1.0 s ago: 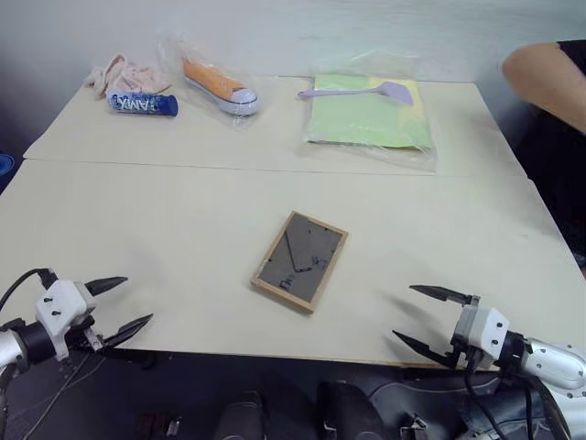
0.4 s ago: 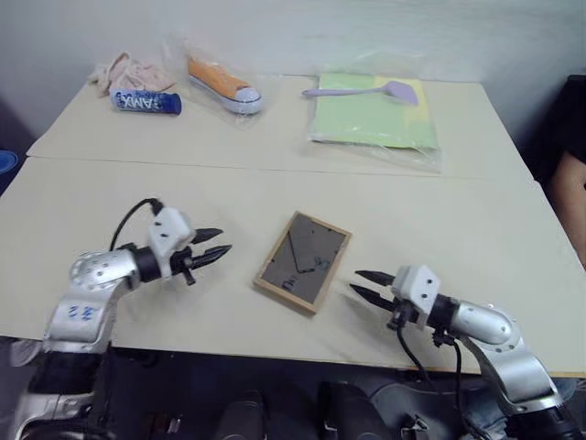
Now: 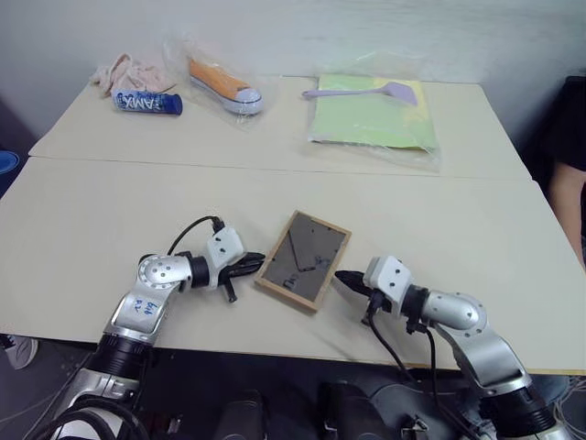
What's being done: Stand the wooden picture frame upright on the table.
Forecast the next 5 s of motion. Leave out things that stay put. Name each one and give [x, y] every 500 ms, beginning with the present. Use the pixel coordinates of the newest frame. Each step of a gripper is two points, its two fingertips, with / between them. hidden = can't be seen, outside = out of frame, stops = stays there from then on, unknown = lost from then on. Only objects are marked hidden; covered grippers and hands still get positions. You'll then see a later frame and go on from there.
wooden picture frame: [303, 261] [302, 262] [304, 262] [307, 260] [301, 250] [289, 227] [292, 232] [291, 226] [287, 243] [290, 242] [299, 214]
left gripper: [266, 256]/[264, 262] [260, 275]/[263, 281] [267, 274]/[265, 276] [296, 278]/[288, 281] [302, 275]/[297, 281] [287, 261]/[282, 266] [283, 267]/[279, 272] [287, 259]/[282, 264] [280, 264]/[276, 268] [283, 261]/[278, 265] [216, 213]/[203, 223]
right gripper: [335, 272]/[335, 275] [340, 269]/[339, 272] [343, 291]/[343, 294] [338, 287]/[338, 290] [333, 275]/[330, 284] [325, 225]/[310, 258] [300, 225]/[282, 268] [321, 222]/[314, 273] [317, 215]/[307, 260] [312, 216]/[314, 239] [328, 203]/[325, 229]

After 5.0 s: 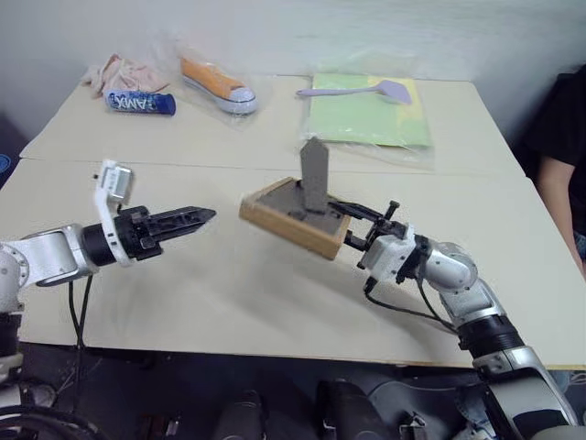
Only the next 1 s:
wooden picture frame: [299, 214] [350, 200] [354, 206]
left gripper: [216, 213]/[203, 223] [223, 239]/[235, 275] [217, 242]/[230, 279]
right gripper: [328, 203]/[325, 229] [342, 232]/[353, 224] [336, 249]/[353, 235]

